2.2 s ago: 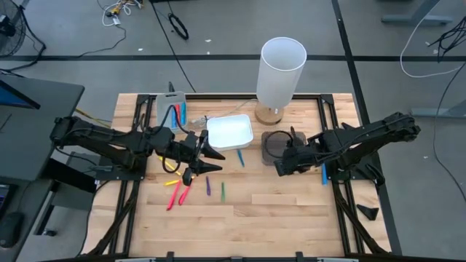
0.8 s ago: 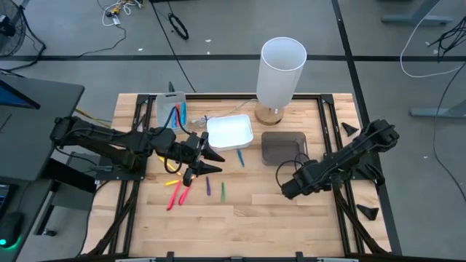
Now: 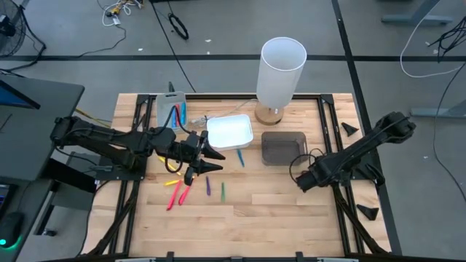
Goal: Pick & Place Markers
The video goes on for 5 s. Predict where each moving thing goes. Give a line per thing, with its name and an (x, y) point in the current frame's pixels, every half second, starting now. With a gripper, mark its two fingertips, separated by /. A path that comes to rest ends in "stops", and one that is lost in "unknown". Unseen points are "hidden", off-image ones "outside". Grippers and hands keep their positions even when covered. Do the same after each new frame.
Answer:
blue marker: hidden hidden hidden hidden hidden (279, 188) (257, 179) (247, 162) (249, 149) (248, 142) (233, 140)
robot's left gripper: (226, 159)/(223, 168) (226, 158)/(223, 167) (226, 158)/(223, 167) (226, 158)/(223, 167) (226, 157)/(223, 165) (227, 148)/(225, 155) (227, 146)/(226, 153) (227, 146)/(225, 154) (227, 147)/(226, 154) (227, 145)/(226, 152) (227, 142)/(227, 149)
robot's right gripper: (323, 182)/(331, 183) (321, 181)/(328, 183) (322, 181)/(323, 181) (312, 188)/(313, 188) (300, 203)/(301, 203) (288, 202)/(289, 201) (264, 190)/(265, 189) (250, 174)/(250, 172) (248, 162)/(248, 161) (247, 157)/(247, 156) (233, 154)/(233, 153)

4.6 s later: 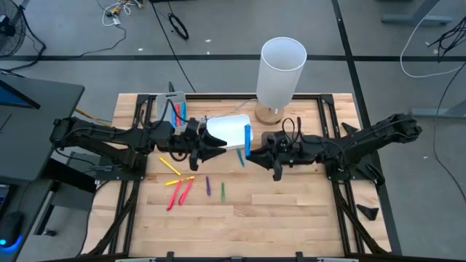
blue marker: (248, 141) (229, 140) (221, 138) (221, 138) (221, 132) (207, 143) (194, 155) (182, 161) (176, 145) (170, 129) (165, 114)
robot's left gripper: (228, 143)/(227, 149) (227, 142)/(227, 149) (227, 143)/(227, 150) (227, 145)/(227, 148) (227, 140)/(227, 142) (213, 156)/(215, 156) (198, 166)/(201, 165) (185, 169)/(188, 167) (183, 145)/(186, 144) (171, 122)/(173, 121) (168, 121)/(171, 119)
robot's right gripper: (246, 156)/(246, 155) (230, 154)/(230, 153) (223, 153)/(223, 151) (223, 153)/(223, 151) (230, 166)/(230, 159) (238, 165)/(238, 157) (240, 167)/(238, 157) (240, 167)/(238, 157) (240, 167)/(238, 157) (239, 162)/(238, 152) (239, 162)/(238, 152)

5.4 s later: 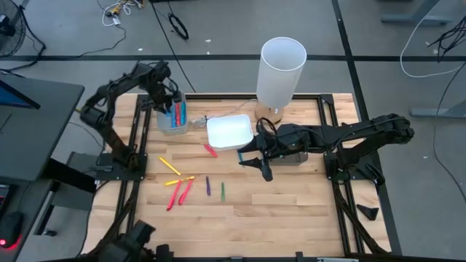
blue marker: (167, 108) (162, 108) (166, 116) (167, 117) (169, 118) (170, 120) (171, 124) (171, 130) (170, 131) hidden hidden
translucent grey container: (172, 113) (172, 113) (172, 113) (172, 113) (172, 113) (172, 115) (173, 121) (173, 127) (174, 128) (172, 123) (174, 118)
robot's left gripper: (167, 114)/(170, 113) (161, 113)/(164, 113) (165, 121)/(168, 121) (163, 121)/(172, 120) (168, 115)/(176, 115) (180, 121)/(187, 124) (189, 134)/(193, 140) (187, 127)/(191, 134) (188, 143)/(195, 148) (170, 150)/(177, 155) (164, 141)/(170, 144)

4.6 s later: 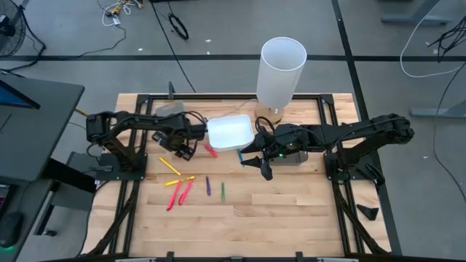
robot's left gripper: (167, 149)/(175, 154) (164, 139)/(170, 142) (168, 147)/(173, 150) (180, 156)/(185, 160) (185, 165)/(188, 170) (180, 158)/(183, 163) (168, 153)/(175, 153) (159, 159)/(165, 156) (159, 163)/(165, 160) (163, 164)/(169, 161) (165, 169)/(170, 165)

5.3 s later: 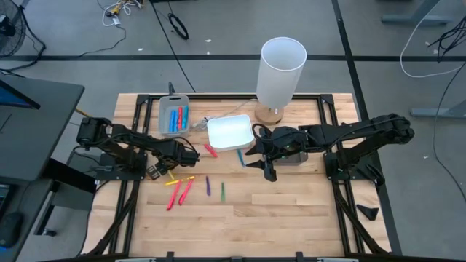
yellow marker: (168, 169) (170, 168) (173, 168) (176, 169) (185, 166) (198, 160) (211, 155) (216, 147) (215, 137) (226, 137) (237, 137)
robot's left gripper: (166, 170)/(171, 166) (169, 168)/(169, 168) (173, 166)/(174, 166) (176, 166)/(177, 166) (178, 173)/(178, 174) (188, 176)/(188, 177) (210, 163)/(210, 164) (218, 145)/(218, 146) (217, 138)/(217, 139) (232, 137)/(232, 139) (242, 139)/(241, 141)
robot's right gripper: (246, 165)/(246, 156) (247, 165)/(246, 156) (247, 165)/(246, 156) (246, 165)/(246, 156) (245, 164)/(246, 156) (247, 167)/(248, 159) (246, 168)/(247, 159) (239, 163)/(240, 154) (235, 159)/(235, 147) (234, 153)/(233, 142) (234, 154)/(233, 144)

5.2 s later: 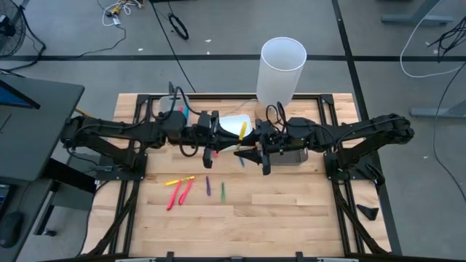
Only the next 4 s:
yellow marker: (241, 137) (242, 137) (255, 138) (266, 146) (280, 148) (285, 151) (282, 139) (281, 134) (281, 131)
robot's left gripper: (242, 140)/(241, 141) (242, 139)/(241, 142) (241, 144)/(240, 150) (240, 147)/(239, 152) stops
robot's right gripper: (234, 153)/(233, 144) (234, 151)/(234, 151) (251, 150)/(251, 150) (269, 156)/(269, 156) (290, 155)/(290, 155) (299, 155)/(299, 155) (294, 143)/(294, 142) (295, 132)/(295, 131) (294, 135)/(294, 134)

